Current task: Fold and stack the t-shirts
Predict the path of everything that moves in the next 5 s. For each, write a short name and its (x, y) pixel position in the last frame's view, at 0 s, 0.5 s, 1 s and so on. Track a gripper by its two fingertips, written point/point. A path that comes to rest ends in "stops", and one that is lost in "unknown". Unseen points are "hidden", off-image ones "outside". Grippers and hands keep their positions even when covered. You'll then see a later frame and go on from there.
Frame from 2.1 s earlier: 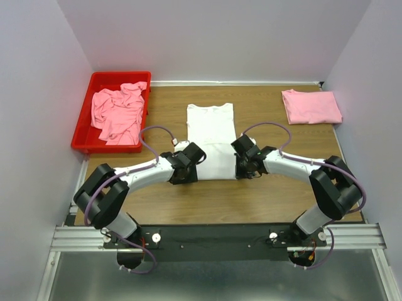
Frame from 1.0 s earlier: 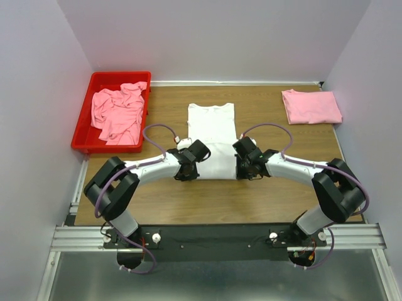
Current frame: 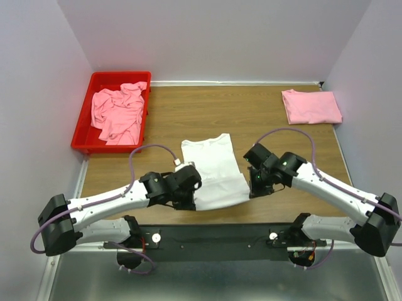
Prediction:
white t-shirt: (215, 173) (212, 163) (212, 157) (212, 155) (211, 152) (209, 150) (208, 150) (207, 150) (207, 150) (207, 149) (206, 146)
robot's left gripper: (195, 208)/(195, 208) (189, 179)/(189, 179) (186, 165)/(186, 165) (181, 153)/(181, 153) (184, 141)/(184, 141) (181, 146)/(181, 146) (180, 149)/(180, 149) (179, 143)/(179, 143) (173, 150)/(180, 147) (183, 142)/(188, 140) (182, 141)/(183, 140)
robot's right gripper: (251, 196)/(251, 196) (245, 166)/(245, 166) (244, 148)/(244, 148) (236, 134)/(236, 134) (236, 133)/(236, 133) (232, 135)/(232, 135) (224, 131)/(224, 131) (220, 136)/(220, 136) (218, 133)/(224, 132) (215, 128)/(217, 127) (216, 133)/(217, 133)

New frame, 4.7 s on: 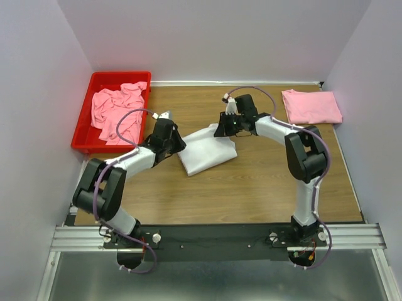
white t-shirt: (207, 149) (205, 145) (204, 144) stops
robot's left gripper: (183, 145)/(186, 144) (180, 138)/(182, 137) (178, 137)/(182, 135) (178, 132)/(181, 130) (177, 134)/(179, 133) (172, 123)/(179, 119) (190, 157)/(190, 157) (181, 159)/(184, 158) (153, 133)/(162, 129) (146, 141)/(158, 137) (171, 148)/(182, 146)
robot's right gripper: (214, 135)/(216, 135) (216, 126)/(218, 126) (222, 124)/(224, 125) (212, 118)/(214, 118) (207, 120)/(208, 122) (215, 113)/(217, 116) (220, 144)/(222, 147) (221, 144)/(223, 146) (191, 146)/(194, 149) (193, 142)/(197, 146) (212, 126)/(215, 130)

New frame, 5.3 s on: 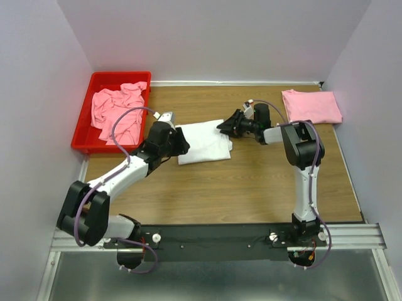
white t-shirt: (203, 142) (203, 141) (208, 147) (212, 150) (211, 150) (211, 150) (210, 150) (208, 151) (210, 148) (233, 128) (264, 113)
robot's left gripper: (179, 147)/(190, 145) (185, 155)/(190, 154) (180, 164)/(190, 162) (218, 157)/(232, 164) (232, 165)/(241, 173) (231, 170)/(236, 175) (229, 174)/(229, 174) (231, 171)/(231, 171) (231, 165)/(238, 170) (182, 120)/(204, 125) (149, 130)/(172, 129)
robot's right gripper: (217, 127)/(220, 131) (222, 133)/(225, 136) (230, 152)/(233, 155) (259, 143)/(272, 150) (265, 154)/(279, 162) (262, 155)/(275, 163) (247, 149)/(255, 158) (221, 152)/(226, 159) (223, 151)/(223, 151) (248, 127)/(248, 127) (282, 106)/(282, 106)

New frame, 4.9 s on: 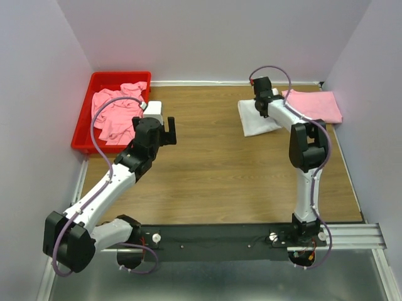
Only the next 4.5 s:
white t-shirt: (260, 114) (280, 107) (293, 105) (300, 104) (302, 104) (306, 104) stops
robot's left gripper: (149, 130)/(172, 129) (153, 134)/(175, 133) (153, 136)/(175, 135) (154, 137)/(175, 136) (154, 138)/(176, 138) (154, 138)/(176, 138) (152, 135)/(174, 134) (125, 131)/(150, 124) (105, 149)/(126, 139) (106, 156)/(125, 146)
robot's right gripper: (276, 108)/(276, 108) (294, 97)/(294, 97) (305, 94)/(305, 93) (313, 89)/(313, 89) (320, 97)/(320, 97) (319, 97)/(328, 95) (324, 89)/(343, 89) (332, 80)/(359, 91) (319, 119)/(345, 127) (315, 126)/(341, 134)

